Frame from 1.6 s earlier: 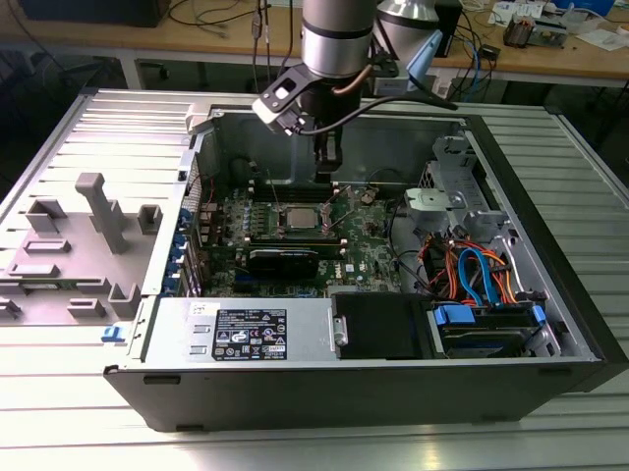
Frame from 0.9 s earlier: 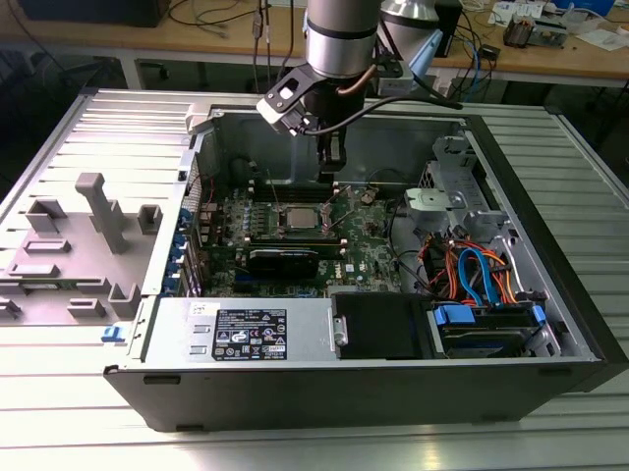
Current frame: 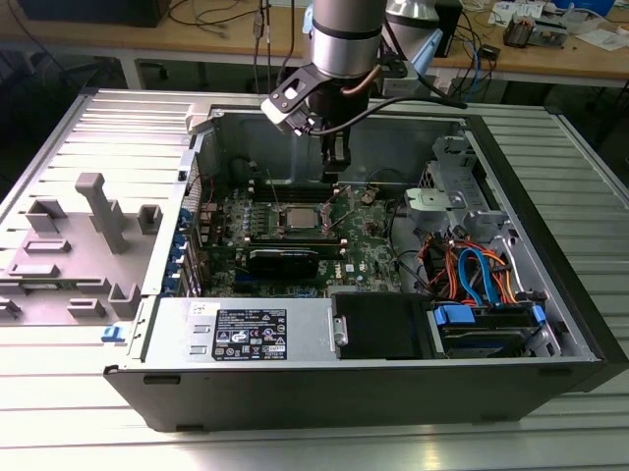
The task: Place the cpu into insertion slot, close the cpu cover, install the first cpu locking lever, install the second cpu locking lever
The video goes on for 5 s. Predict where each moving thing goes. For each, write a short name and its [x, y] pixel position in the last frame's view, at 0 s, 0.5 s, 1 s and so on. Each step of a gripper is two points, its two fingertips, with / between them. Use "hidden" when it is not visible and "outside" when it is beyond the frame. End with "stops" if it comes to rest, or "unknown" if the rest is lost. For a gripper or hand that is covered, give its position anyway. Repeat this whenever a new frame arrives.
gripper: [329, 181]/[329, 181] [330, 181]/[330, 181] [331, 181]/[331, 181] [334, 181]/[334, 181] [338, 181]/[338, 181] [341, 181]/[340, 181] [343, 181]/[343, 181] [346, 181]/[346, 181] [348, 181]/[348, 181] [352, 181]/[352, 181] [355, 182]/[355, 181]

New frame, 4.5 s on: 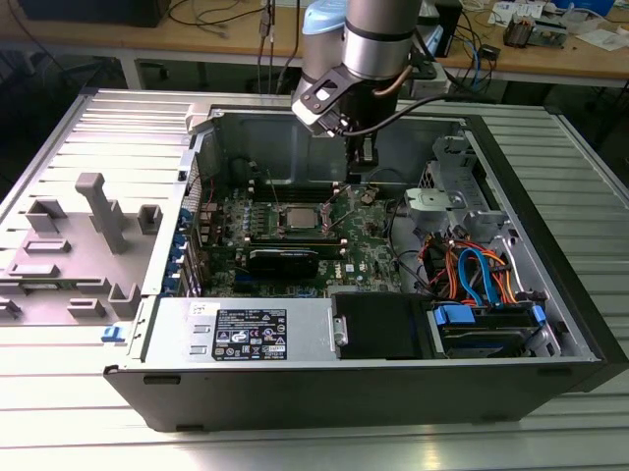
gripper: [352, 181]/[352, 181] [355, 182]/[355, 181] [358, 182]/[358, 181] [360, 182]/[360, 181] [364, 182]/[364, 181] [368, 182]/[368, 182] stops

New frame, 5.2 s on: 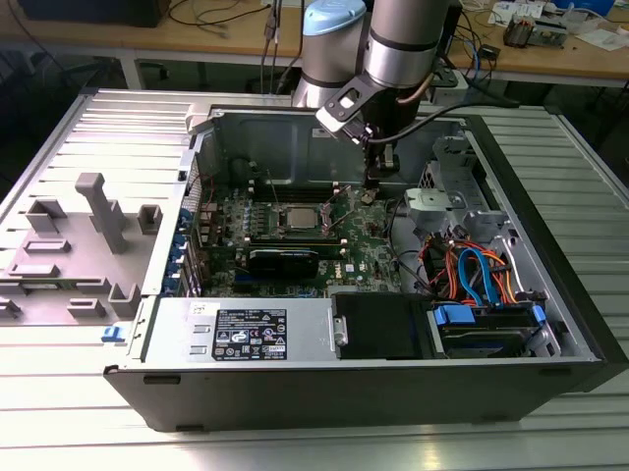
gripper: [370, 186]/[370, 186] [369, 188]/[369, 188] [368, 192]/[368, 192] [367, 197]/[367, 197] [366, 198]/[366, 198] [362, 199]/[362, 198] [356, 198]/[356, 198] [349, 198]/[349, 198] [343, 198]/[343, 198] stops

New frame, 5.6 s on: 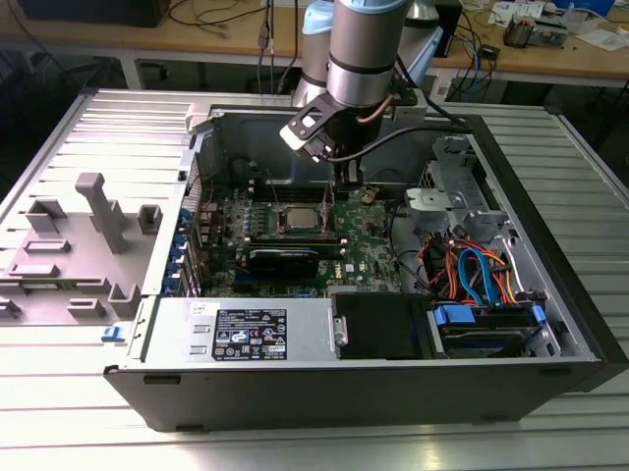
metal CPU socket cover: [326, 206] [326, 206] [324, 207] [316, 210] [302, 218] stops
gripper: [340, 198]/[340, 198] [339, 198]/[339, 198] [337, 198]/[337, 198] [334, 198]/[334, 197] [334, 198]/[334, 197] [333, 198]/[333, 197] [324, 198]/[324, 198] [316, 200]/[316, 200] [308, 203]/[308, 203] [297, 206]/[297, 206] [290, 210]/[290, 210]

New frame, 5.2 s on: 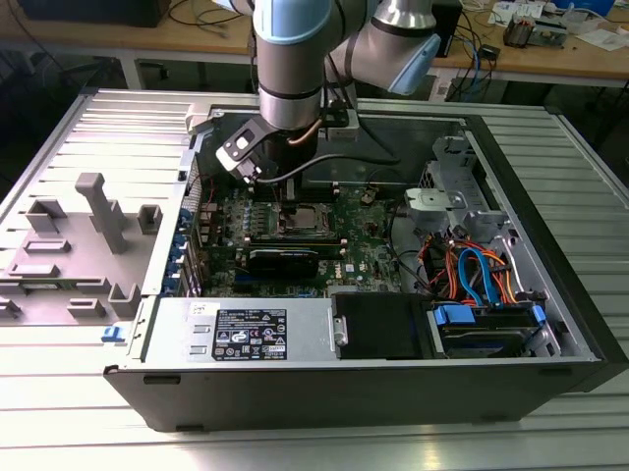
gripper: [289, 212]/[289, 212] [288, 215]/[288, 215] [288, 216]/[288, 216] [288, 217]/[288, 217] [288, 218]/[288, 217] [288, 215]/[288, 215] [291, 215]/[291, 215] [298, 215]/[298, 215] [302, 215]/[302, 215] stops

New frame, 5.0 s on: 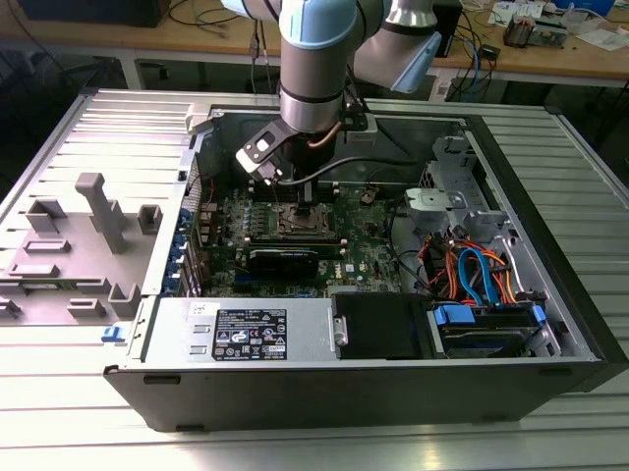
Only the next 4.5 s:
gripper: [303, 214]/[303, 213] [303, 214]/[303, 213] [303, 211]/[303, 210] [303, 205]/[303, 204] stops

